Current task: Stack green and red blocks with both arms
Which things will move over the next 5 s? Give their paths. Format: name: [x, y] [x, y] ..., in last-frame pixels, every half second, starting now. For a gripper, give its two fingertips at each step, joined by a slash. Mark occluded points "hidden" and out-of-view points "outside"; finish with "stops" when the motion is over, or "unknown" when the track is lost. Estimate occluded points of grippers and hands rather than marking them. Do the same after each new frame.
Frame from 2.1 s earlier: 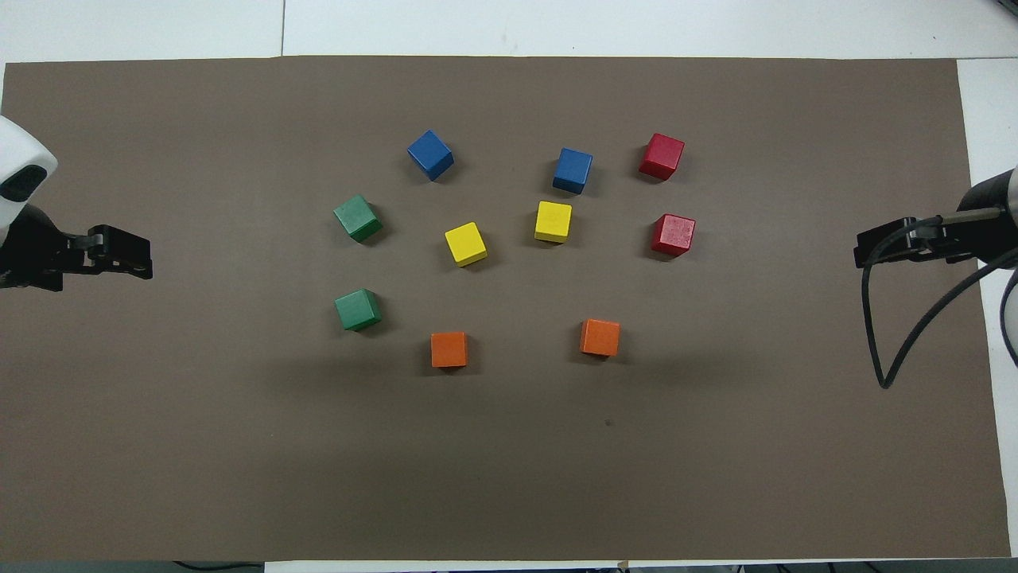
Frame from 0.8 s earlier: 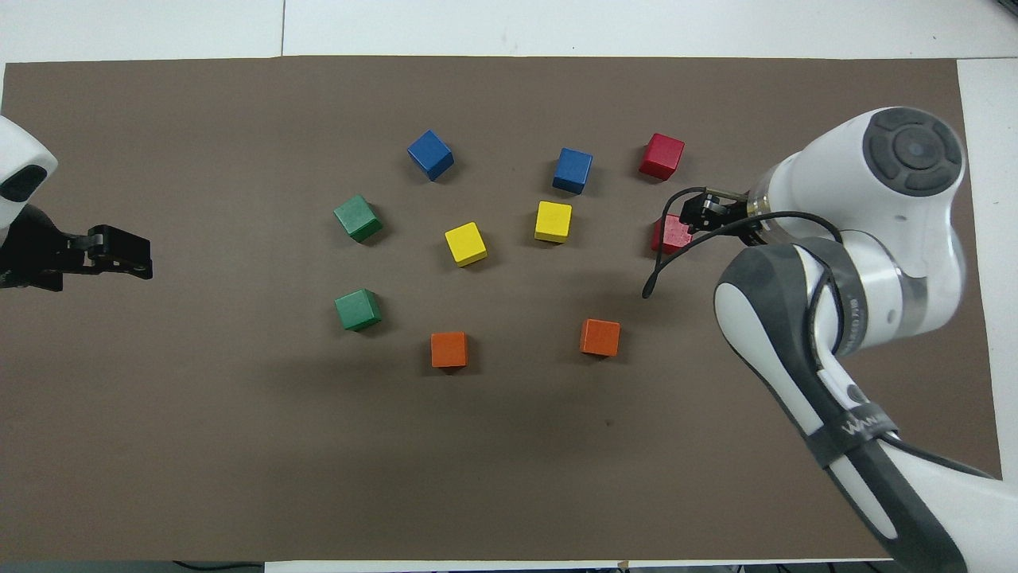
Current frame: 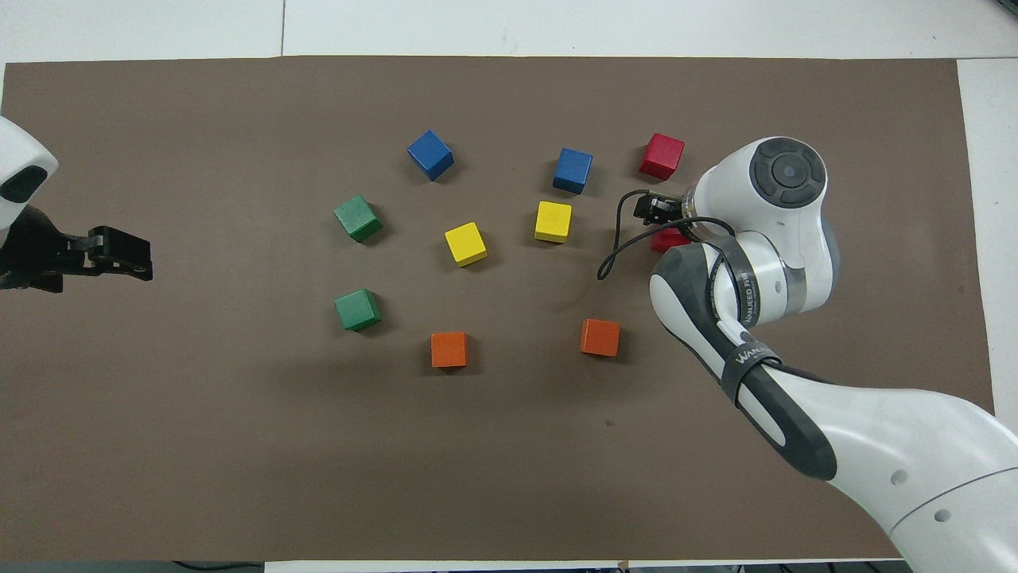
red block: [673, 234] [673, 234] [718, 230] [773, 226] [800, 240] [800, 240] hidden hidden [800, 240] stops
green block: [358, 310] [358, 310] [358, 310] [358, 310] [357, 311] [344, 310] [199, 282] [205, 275] stops
robot's left gripper: [141, 269]/[56, 281] [163, 260]/[82, 276] [315, 240]/[253, 256] [364, 264]/[308, 282] [385, 286]/[332, 304] [363, 302]/[331, 310] [223, 278]/[191, 277] [228, 270]/[197, 269] [227, 250]/[171, 250] [358, 175]/[306, 199] [368, 177]/[323, 209]
robot's right gripper: [703, 235]/[650, 217] [686, 236]/[654, 224] [705, 229]/[674, 223] [820, 227]/[787, 226] [811, 237]/[779, 237] [820, 233]/[774, 234] [810, 186]/[748, 185] [715, 165]/[659, 148] [695, 150]/[641, 134] [686, 149]/[635, 134] [675, 152]/[646, 142]

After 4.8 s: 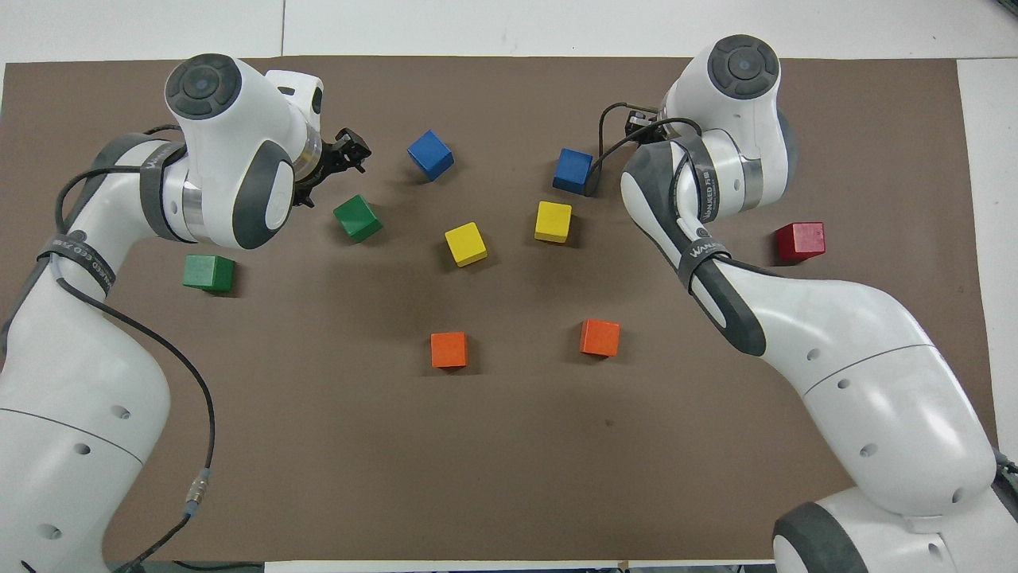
red block: hidden hidden [791, 194] [821, 225] stops
green block: [358, 218] [357, 219] [323, 226] [200, 242] [176, 270] [180, 267] stops
robot's left gripper: [355, 165]/[309, 197] [382, 191]/[339, 221] [318, 208]/[286, 220] [218, 238]/[183, 239] [199, 259]/[165, 258] [206, 258]/[173, 256] [212, 258]/[172, 256] [216, 232]/[155, 226] [176, 190]/[101, 189] [196, 200]/[119, 203] [170, 203]/[88, 210]
robot's right gripper: [673, 152]/[642, 143] [707, 149]/[675, 143] [818, 198]/[783, 195] [821, 216]/[788, 214] [818, 219]/[785, 217] [818, 217]/[785, 216] [818, 222]/[785, 220] [826, 220]/[793, 218] [836, 230]/[784, 225] [866, 205]/[804, 200] [923, 211]/[846, 209]

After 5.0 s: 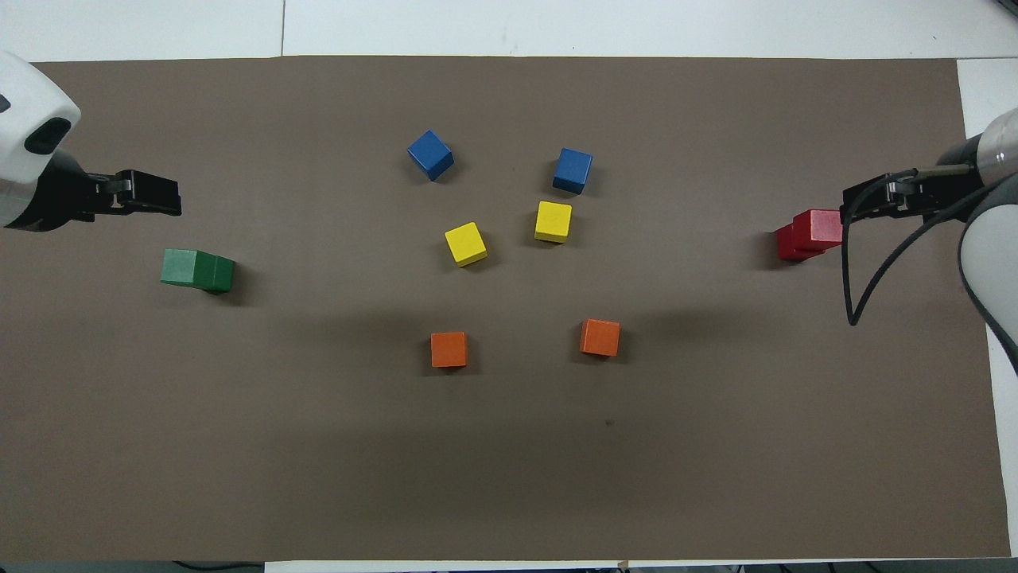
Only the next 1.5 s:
robot's left gripper: [170, 203]/[88, 210] [149, 246]/[62, 259] [151, 230]/[66, 244] [155, 230]/[70, 240]
robot's right gripper: [923, 211]/[846, 209] [938, 255]/[857, 254] stops

